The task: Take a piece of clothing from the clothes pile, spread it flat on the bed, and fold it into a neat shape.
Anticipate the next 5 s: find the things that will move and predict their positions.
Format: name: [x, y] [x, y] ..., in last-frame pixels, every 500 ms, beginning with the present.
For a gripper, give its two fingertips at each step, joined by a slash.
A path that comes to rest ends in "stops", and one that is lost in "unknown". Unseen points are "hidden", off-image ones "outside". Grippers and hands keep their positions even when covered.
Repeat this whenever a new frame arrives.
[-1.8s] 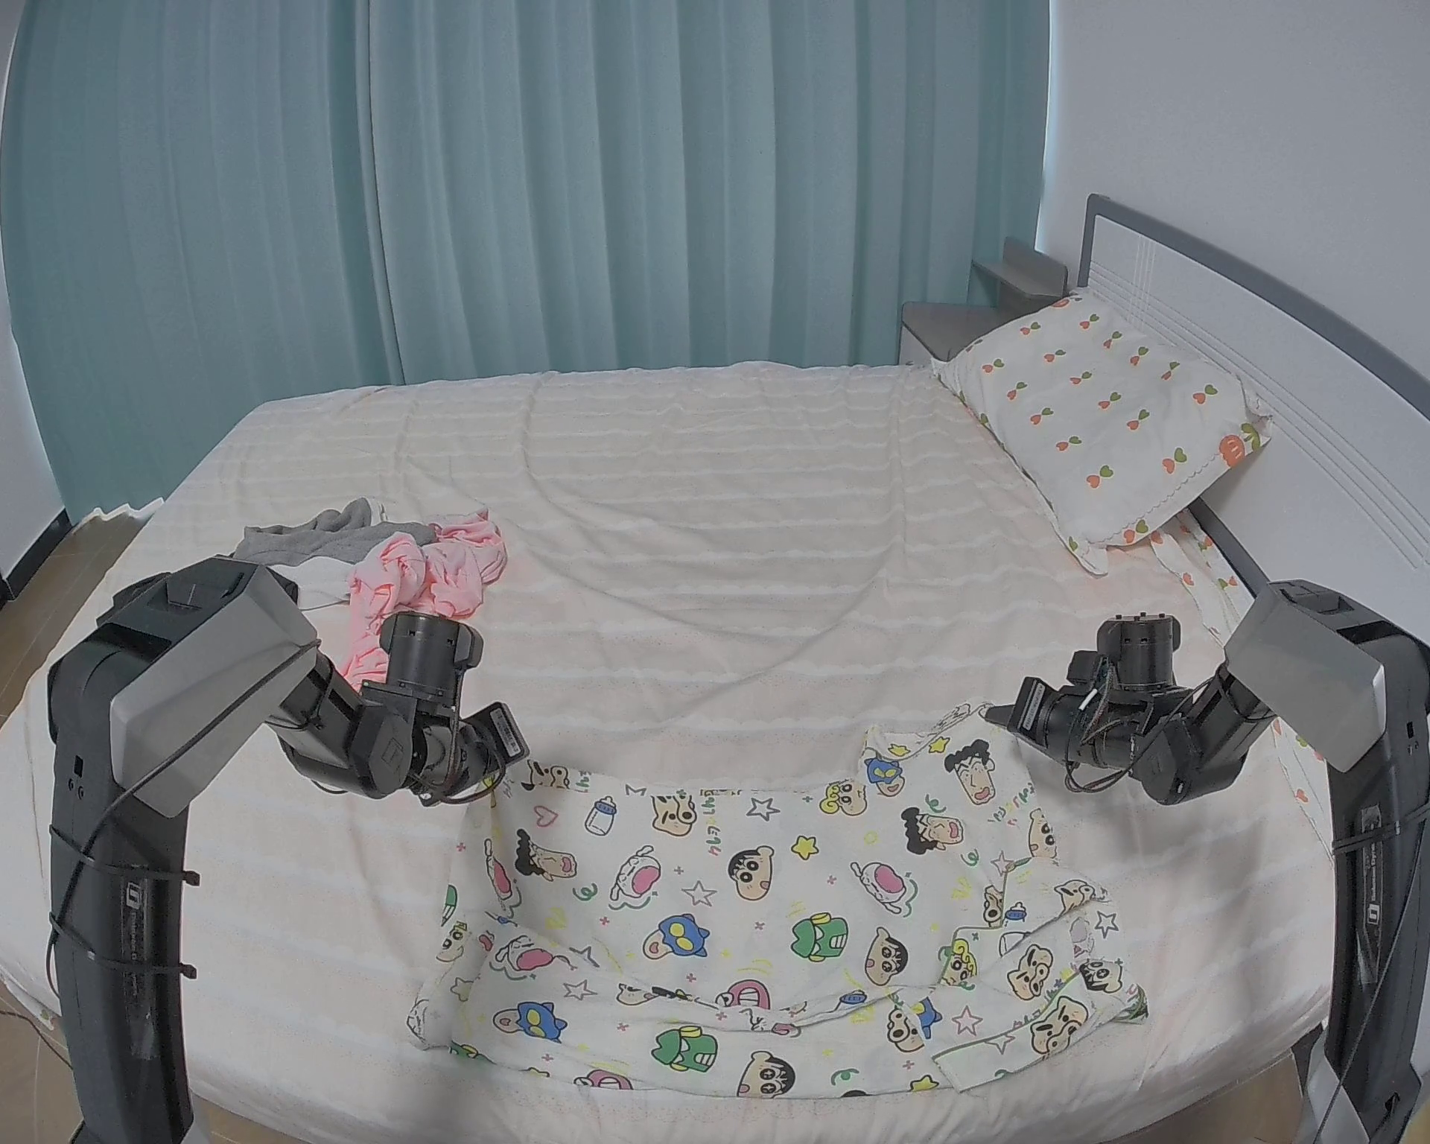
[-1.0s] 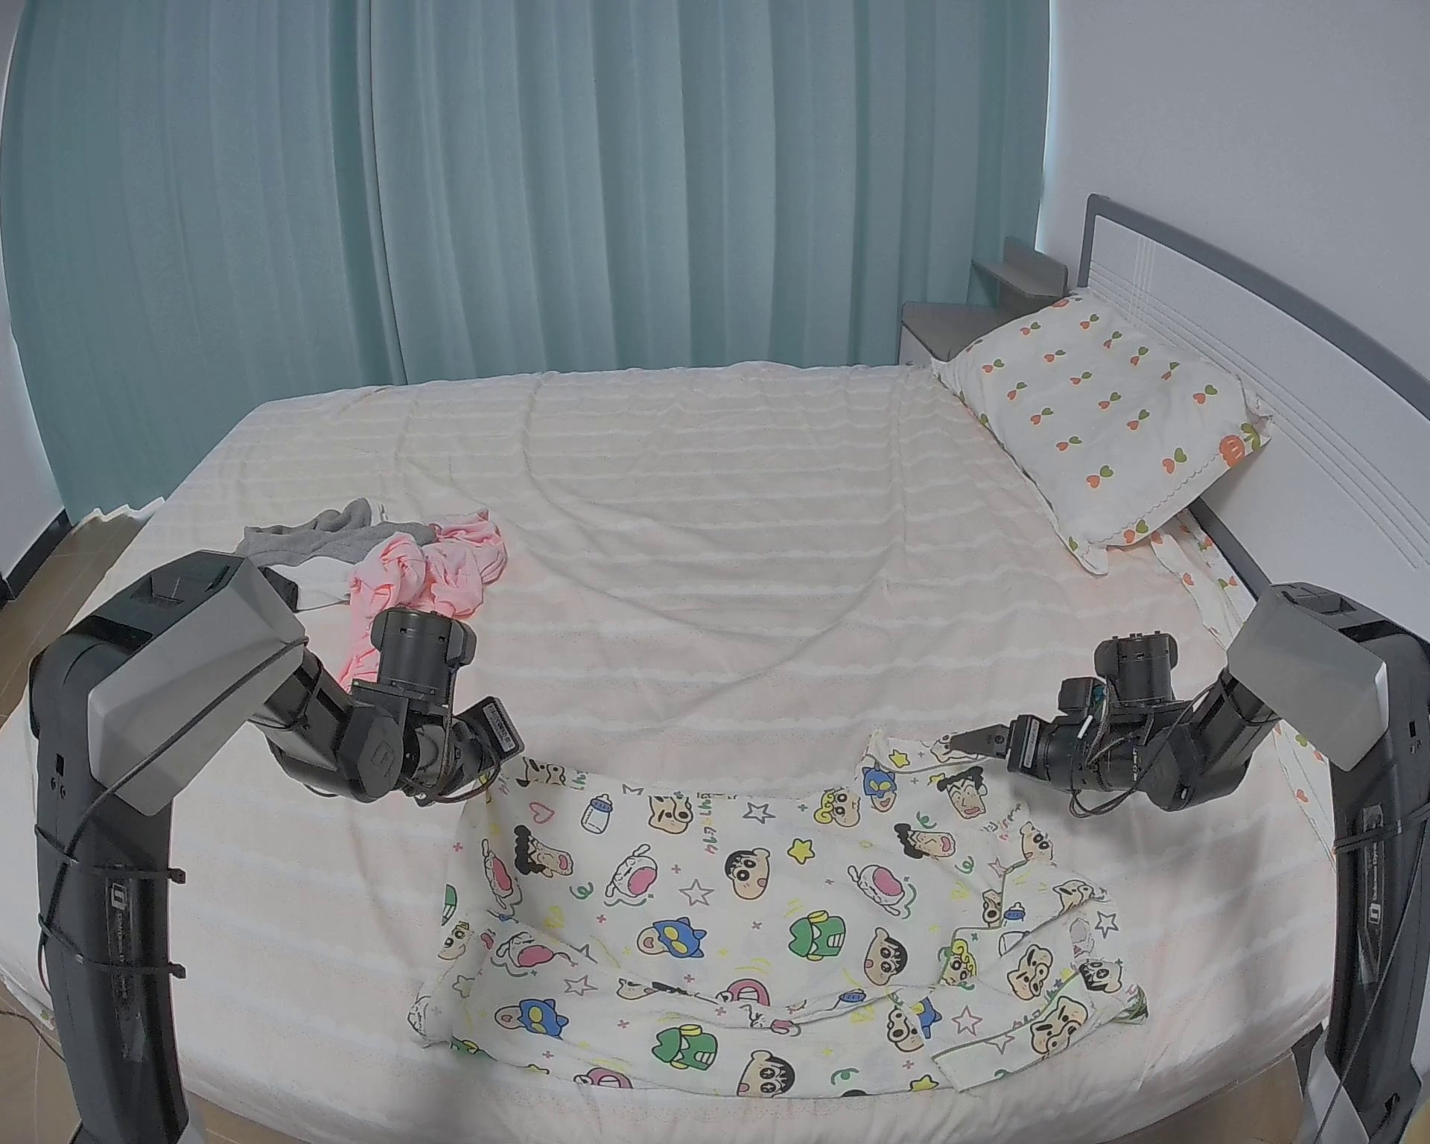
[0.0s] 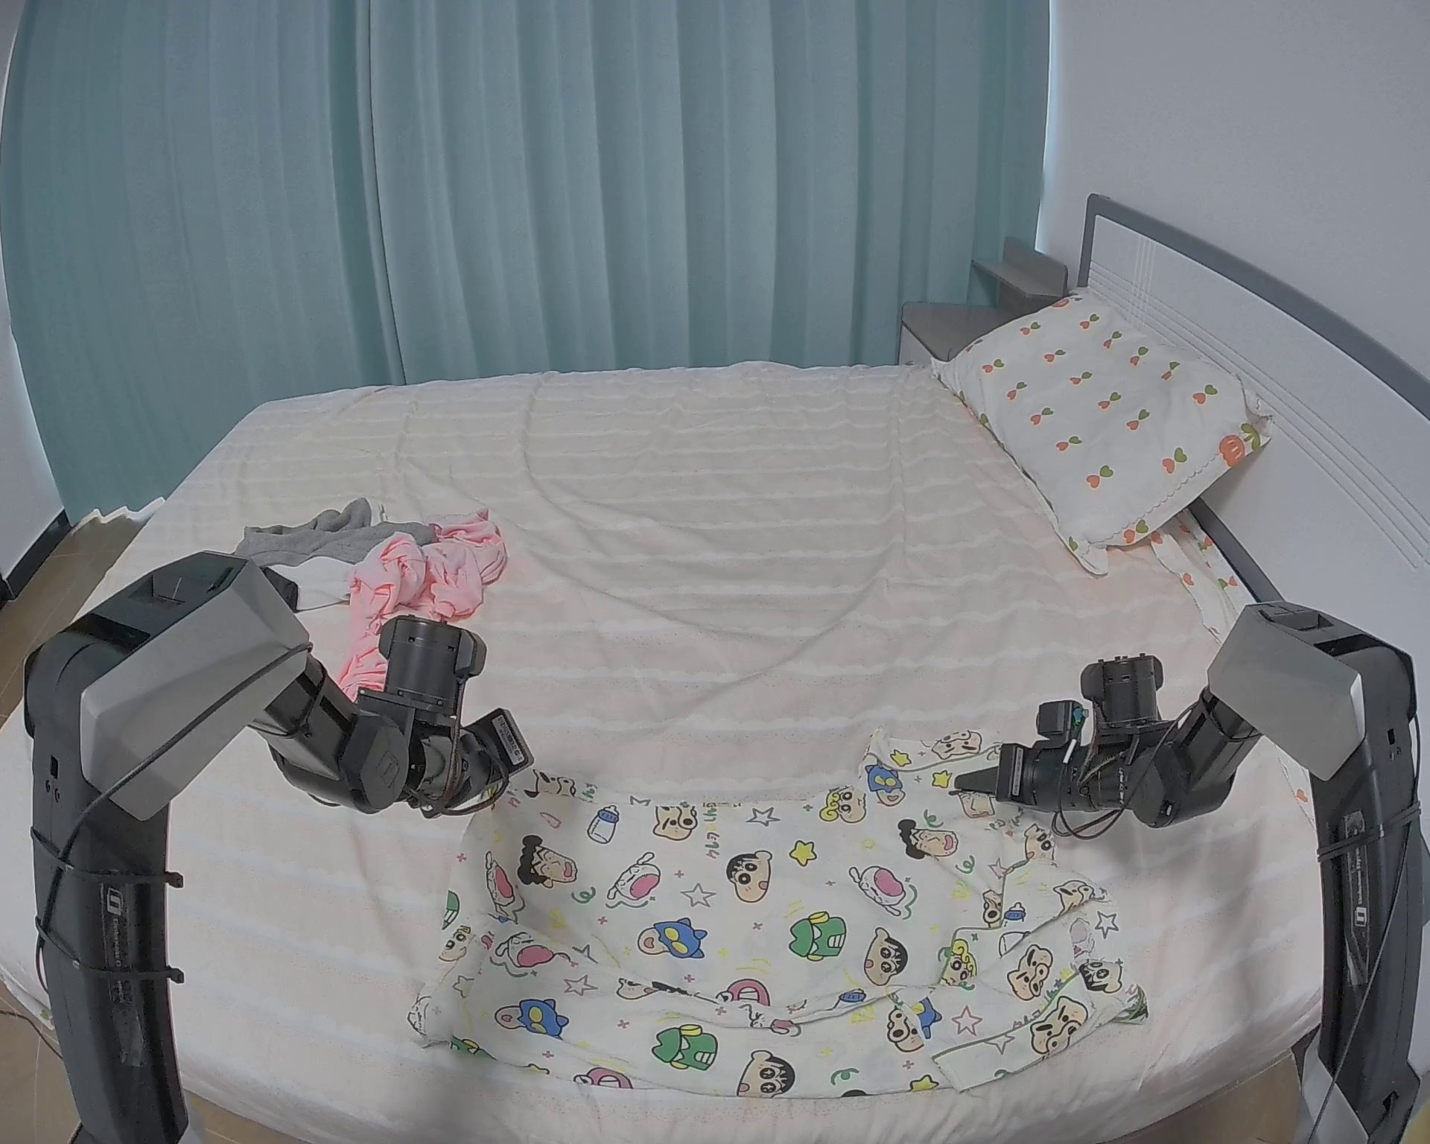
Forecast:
white cartoon-print shirt: [777, 925] [769, 929] [772, 940] [773, 954] [777, 976] [777, 988] stops
robot's left gripper: [497, 768]/[501, 766] [492, 749]/[496, 747] [491, 768]/[495, 765] [482, 798]/[486, 796] [479, 856]/[483, 854] [487, 924]/[492, 923] [436, 967]/[531, 948] [401, 971]/[483, 934] [386, 949]/[432, 876] [380, 931]/[417, 854] [382, 944]/[419, 868]
robot's right gripper: [959, 778]/[961, 779] [976, 776]/[978, 776] [988, 789]/[990, 790] [1001, 823]/[1004, 823] [1014, 896]/[1017, 895] [1022, 941]/[1024, 940] [1008, 997]/[1063, 974] [1074, 934]/[1131, 923] [1086, 872]/[1144, 862] [956, 897]/[1025, 890] [985, 950]/[1055, 952]

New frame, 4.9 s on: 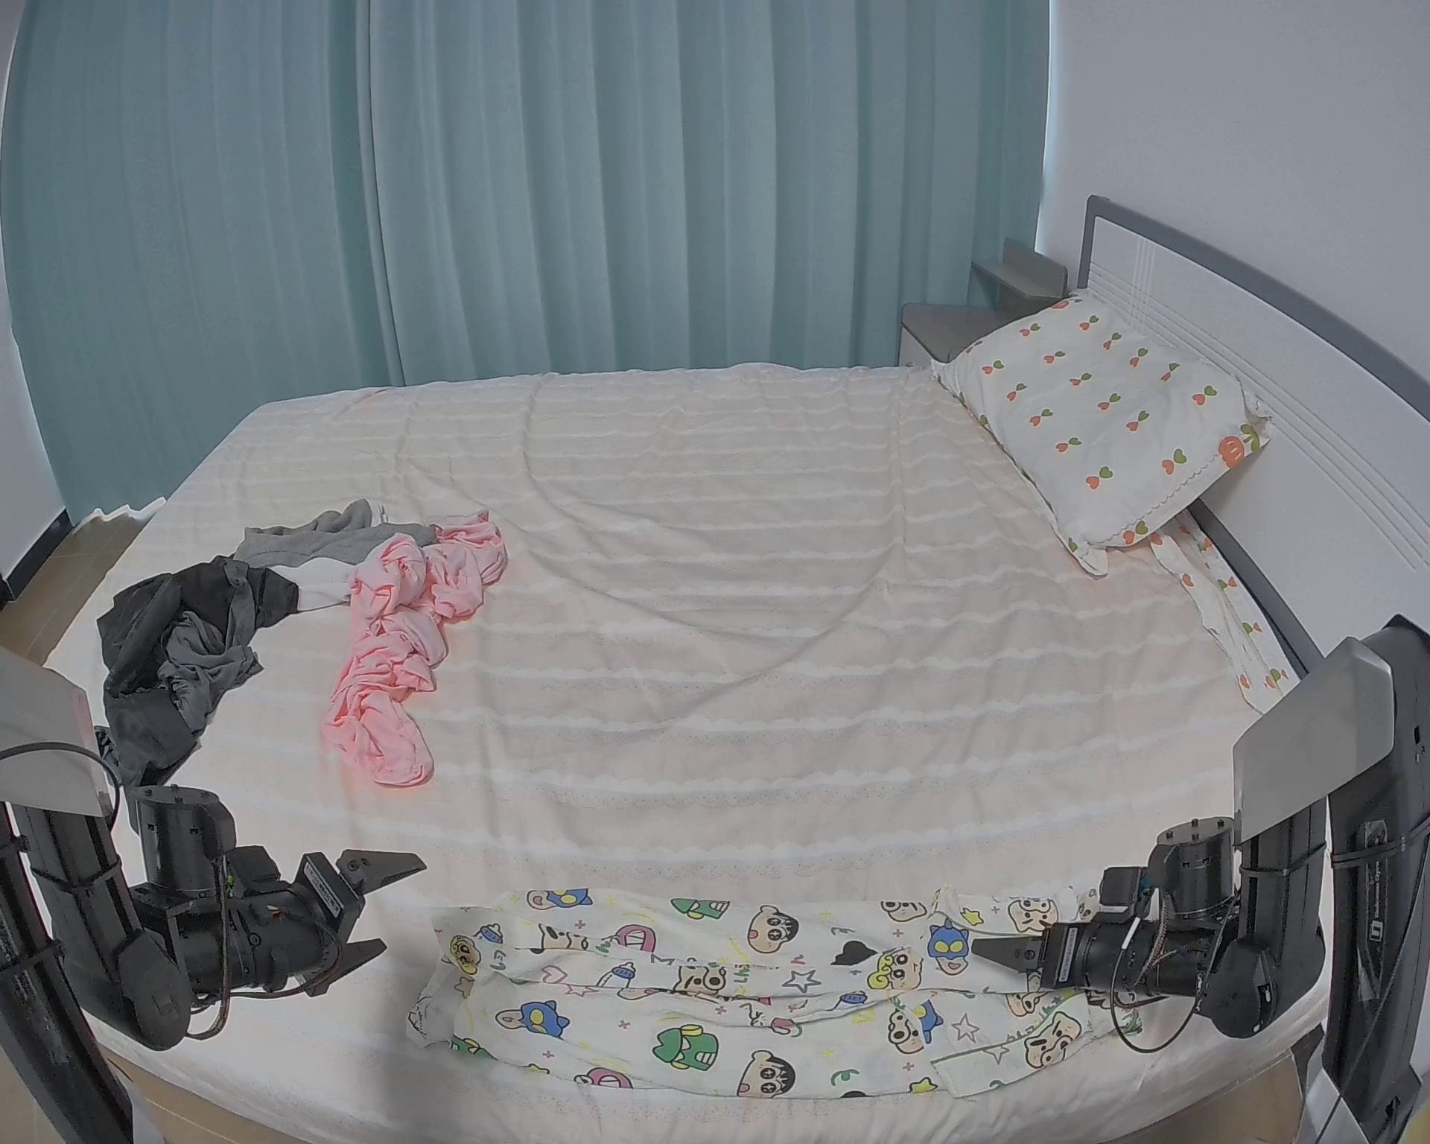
white cartoon-print shirt: [777, 992] [777, 992] [786, 978] [799, 955] [813, 932] [871, 936] [871, 941] [871, 941] [870, 939] [857, 930] [850, 925]
robot's left gripper: [381, 944]/[419, 867] [383, 946]/[421, 869] [388, 947]/[428, 871] [396, 942]/[436, 867] [396, 939]/[437, 864] [466, 910]/[536, 863] [532, 879]/[625, 871] [553, 885]/[635, 888] [590, 879]/[595, 879] [593, 807]/[598, 808] [596, 756]/[600, 758]
robot's right gripper: [979, 946]/[1048, 946] [1015, 903]/[1074, 934] stops

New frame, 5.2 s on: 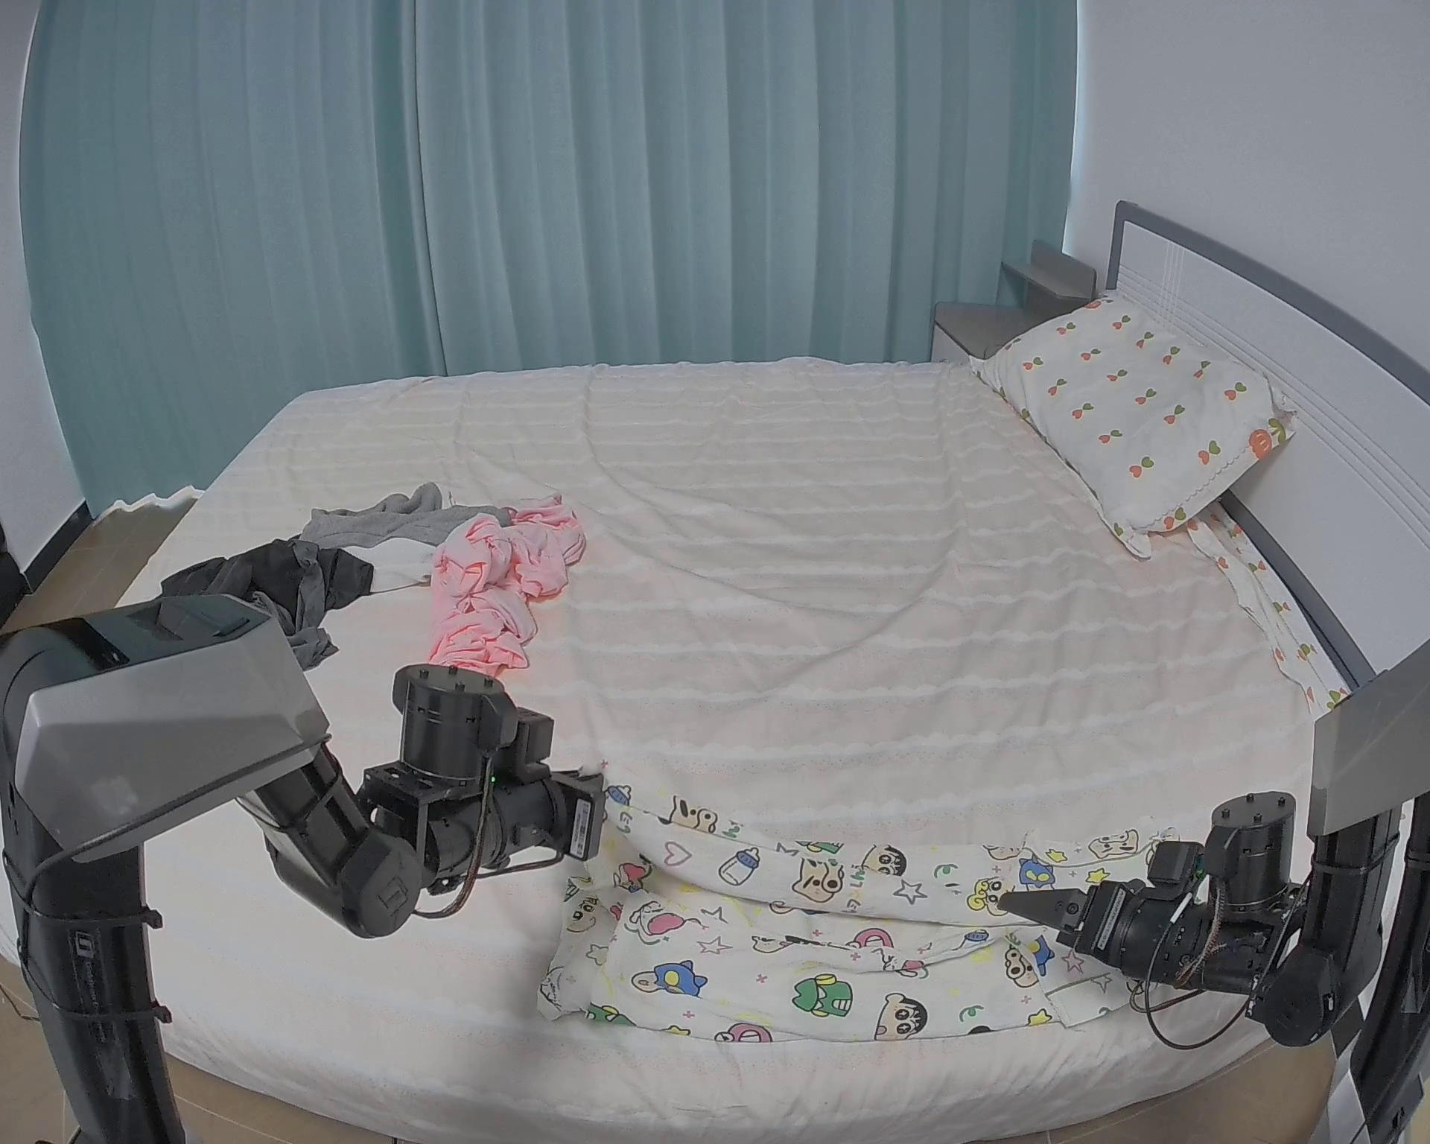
white cartoon-print shirt: [851, 925] [865, 938] [869, 946] [867, 947] [865, 947] [865, 947] [865, 947] [863, 947] [836, 942] [779, 933] [679, 921]
robot's left gripper: [587, 792]/[592, 794] [548, 906]/[552, 909] [550, 979]/[554, 982] [484, 968]/[579, 1011] [481, 936]/[575, 942] [534, 936]/[637, 944] [542, 940]/[645, 953] [594, 948]/[600, 949] [564, 923]/[570, 923] [478, 887]/[484, 886] [328, 835]/[333, 833]
robot's right gripper: [1005, 899]/[1061, 934] [1004, 900]/[1060, 935] [1003, 903]/[1060, 937] [1002, 904]/[1060, 938] [1002, 905]/[1059, 939] [1002, 905]/[1060, 939] [1002, 905]/[1060, 939] [1006, 902]/[1062, 937] [1008, 898]/[1064, 934] [1019, 882]/[1073, 919] [1031, 865]/[1082, 906]

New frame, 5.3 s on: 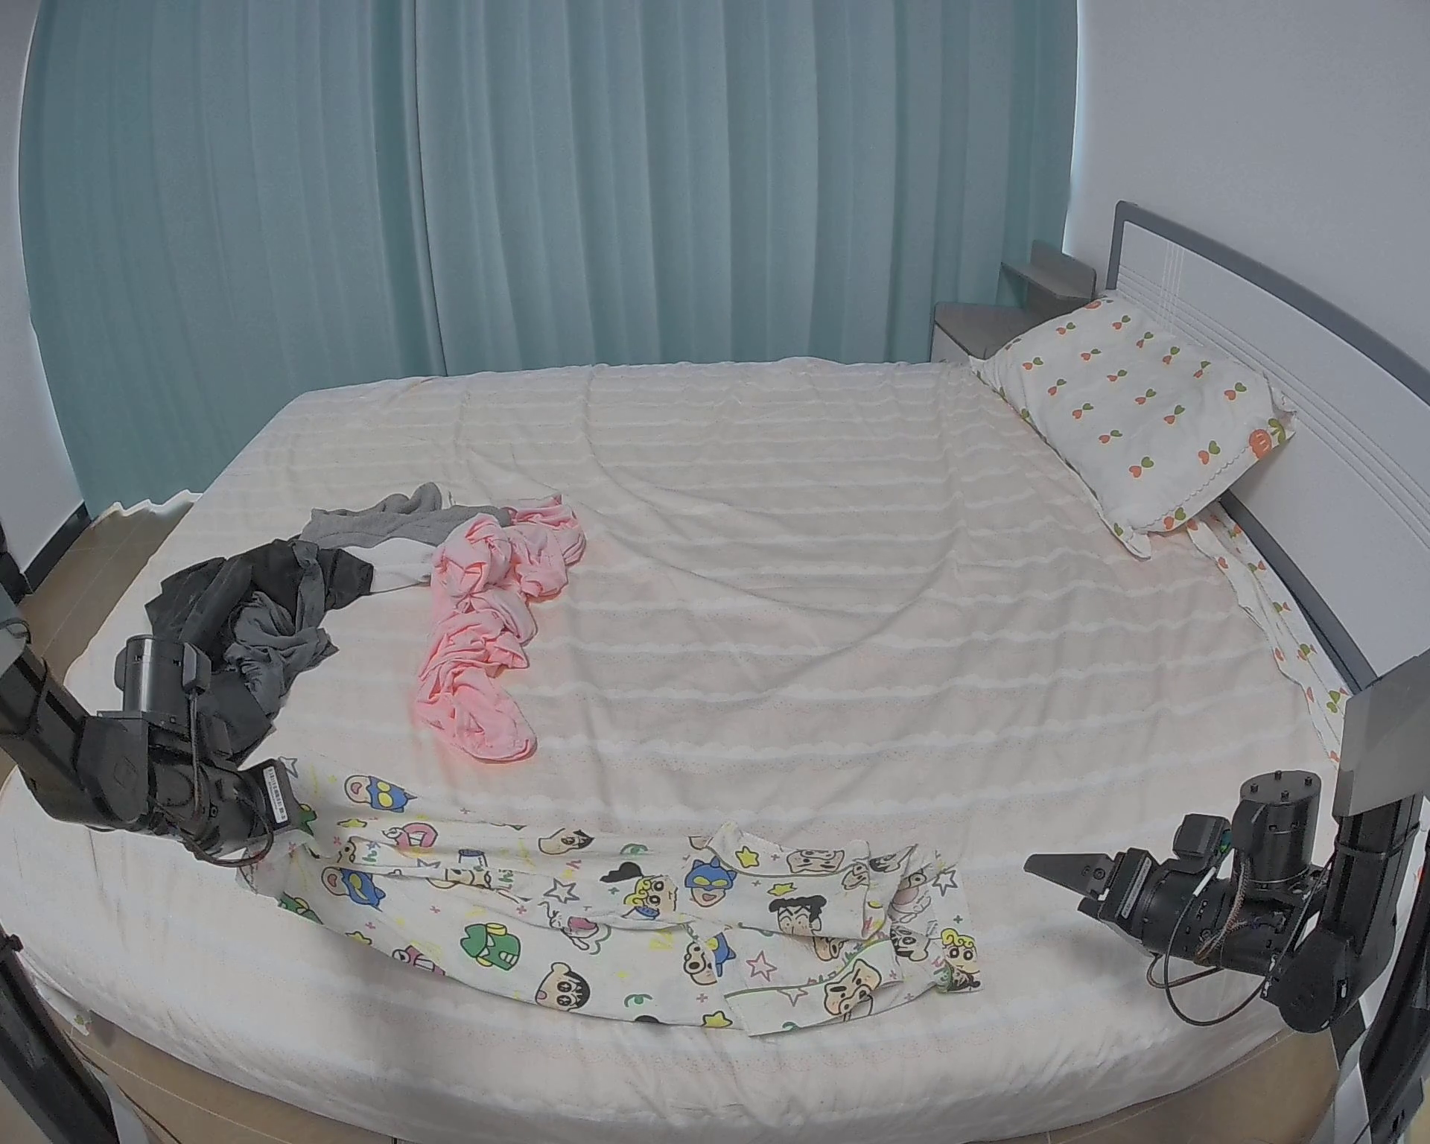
white cartoon-print shirt: [612, 914] [668, 921] [731, 919] [771, 925] [777, 941] [777, 950] [777, 950] [777, 950] [798, 948] [845, 953] [845, 956]
robot's left gripper: [288, 822]/[293, 820] [468, 794]/[475, 792] [714, 780]/[722, 778] [827, 796]/[835, 794] [784, 799]/[909, 757] [658, 828]/[772, 774] [542, 850]/[617, 773] [516, 868]/[577, 782] [502, 864]/[557, 776] [511, 891]/[566, 806] [523, 891]/[573, 814]
robot's right gripper: [1032, 862]/[1083, 904] [1030, 864]/[1081, 905] [1027, 868]/[1079, 909] [1024, 869]/[1076, 909] [1024, 869]/[1076, 910] [1023, 874]/[1076, 914] [1018, 881]/[1071, 920] [1011, 886]/[1066, 924] [1014, 876]/[1069, 914] [1003, 857]/[1062, 891] [947, 878]/[1014, 902]

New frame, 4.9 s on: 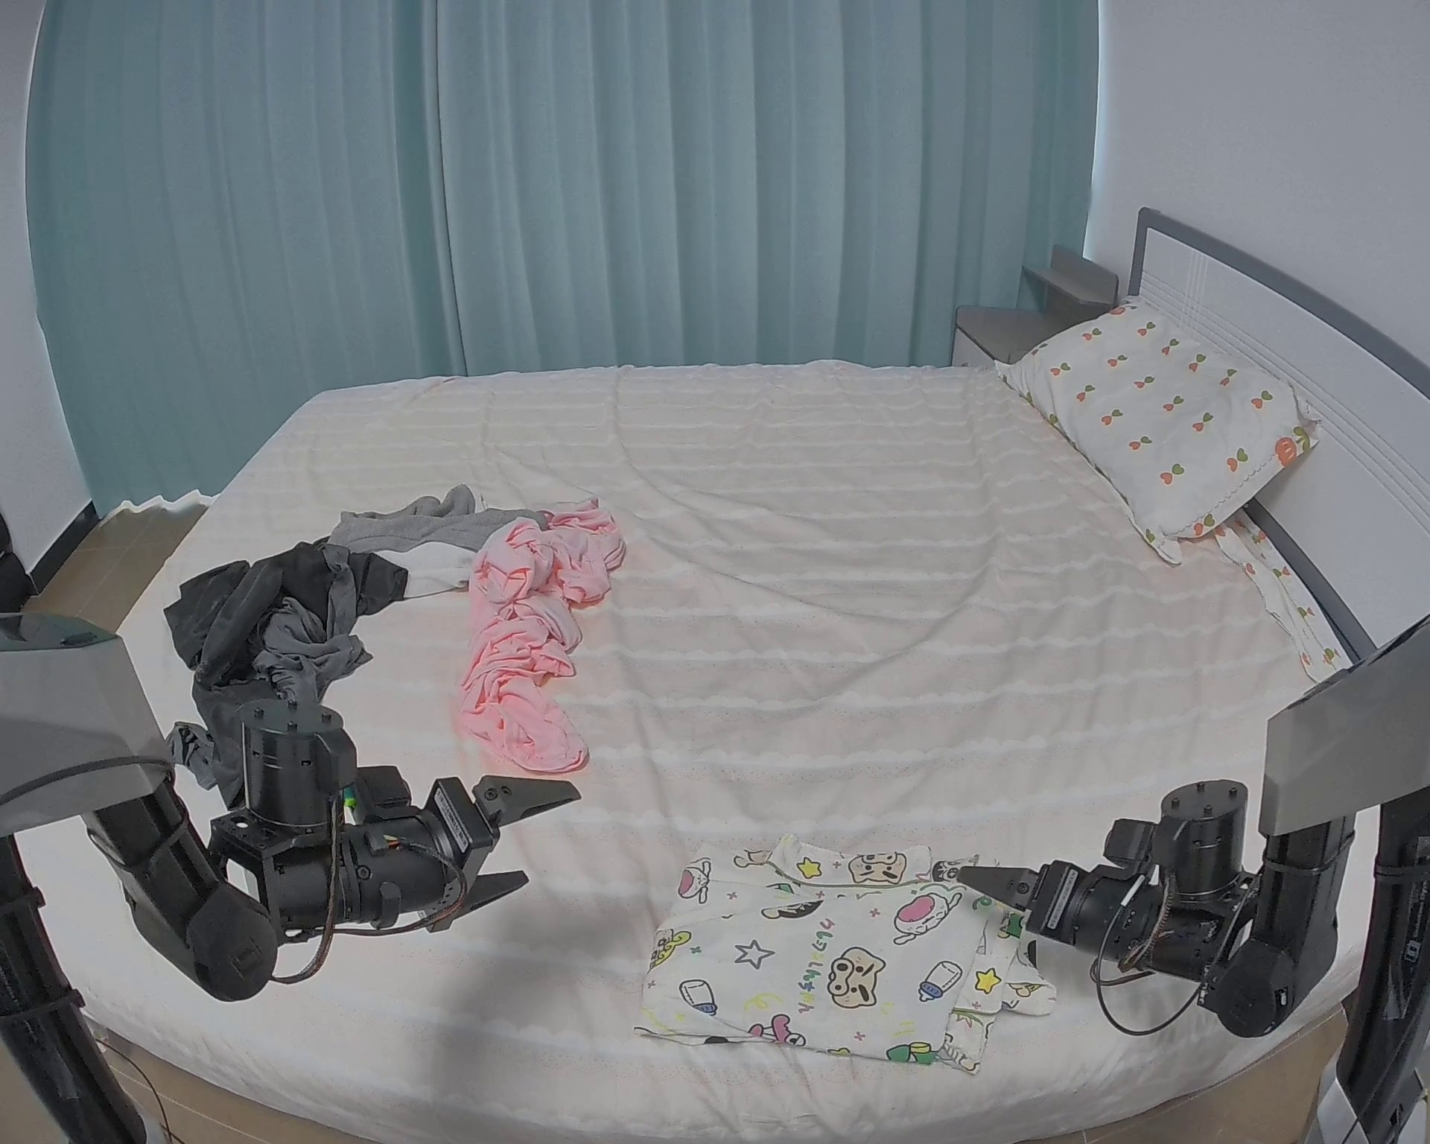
robot's left gripper: [523, 879]/[572, 801] [524, 907]/[575, 831] stops
robot's right gripper: [958, 874]/[1023, 901] [935, 879]/[1002, 897] [974, 880]/[977, 880] [990, 830]/[994, 831] [972, 799]/[1034, 816] [992, 820]/[1059, 835] [934, 961]/[1008, 952] [914, 1014]/[991, 998] [905, 1003]/[981, 991] [946, 993]/[948, 992] [992, 988]/[994, 988]

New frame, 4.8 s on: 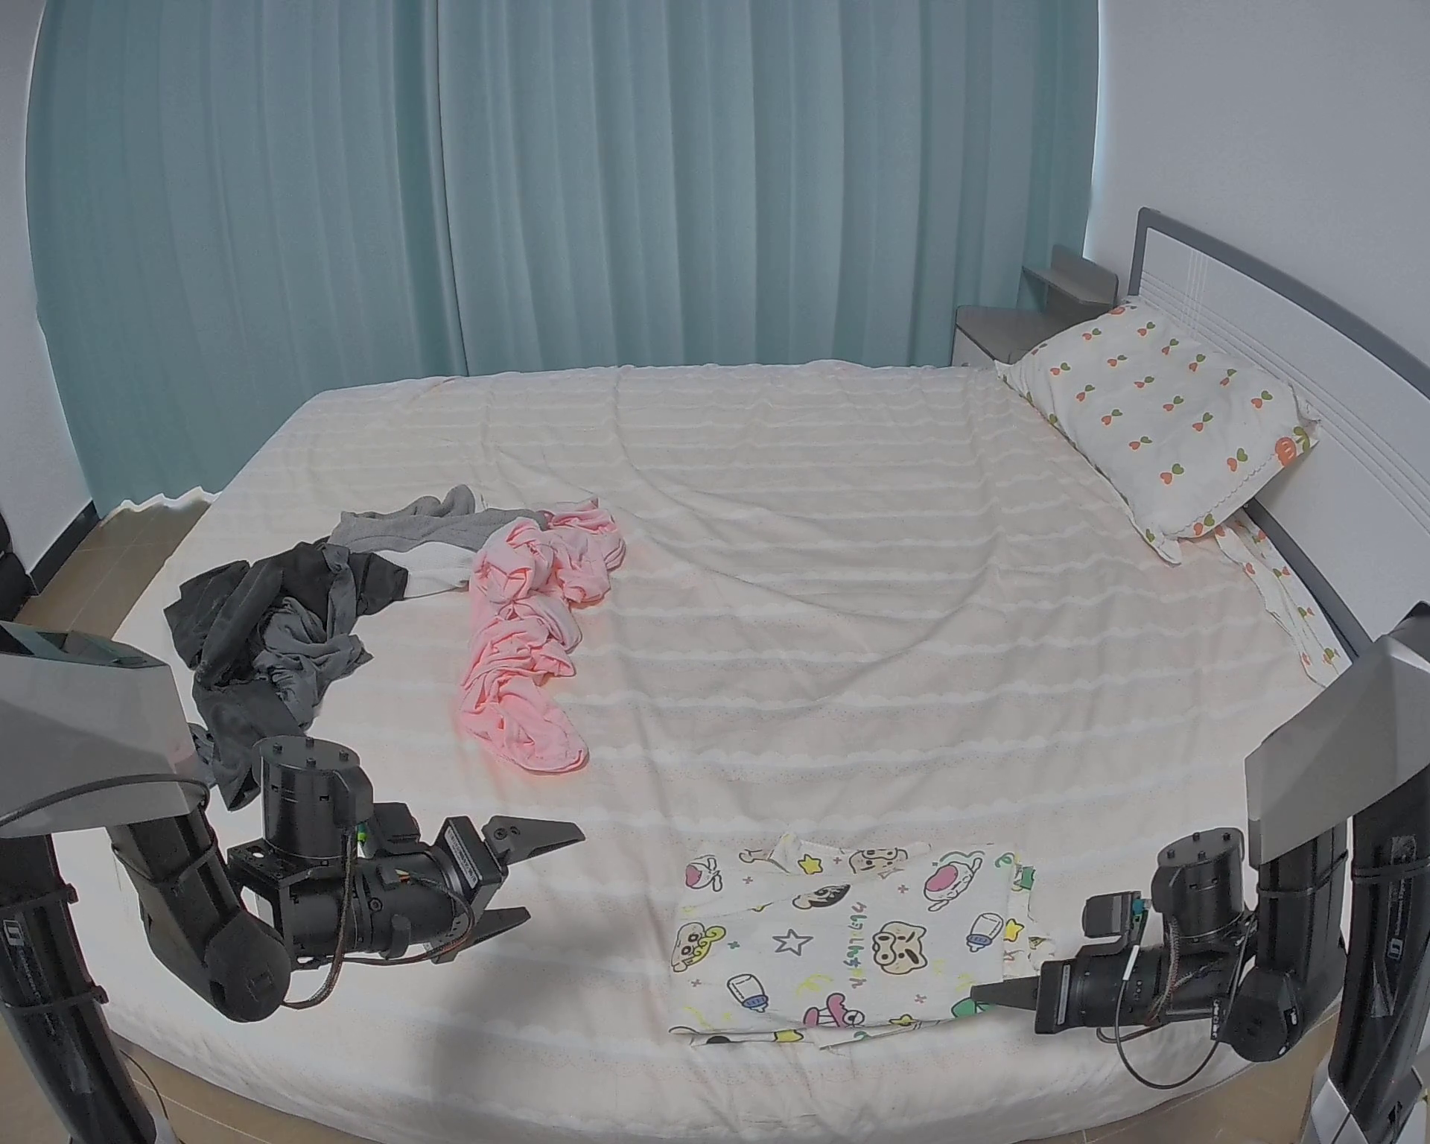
robot's left gripper: [525, 911]/[577, 837] [524, 911]/[576, 837] [525, 911]/[577, 836] [525, 911]/[576, 836] [525, 911]/[577, 837] [525, 911]/[577, 837] [524, 911]/[576, 837] [523, 910]/[575, 836] [535, 925]/[600, 868] [603, 939]/[687, 895] [620, 944]/[709, 912]
robot's right gripper: [979, 991]/[981, 990] [1004, 1009]/[1006, 1008] [1019, 1001]/[1021, 1000] [1007, 967]/[1069, 954] [977, 879]/[1036, 876] [962, 874]/[1024, 876] [946, 864]/[1007, 866] [996, 852]/[999, 852] [992, 843]/[1028, 850] [1023, 867]/[1078, 880] [1020, 889]/[1077, 900]

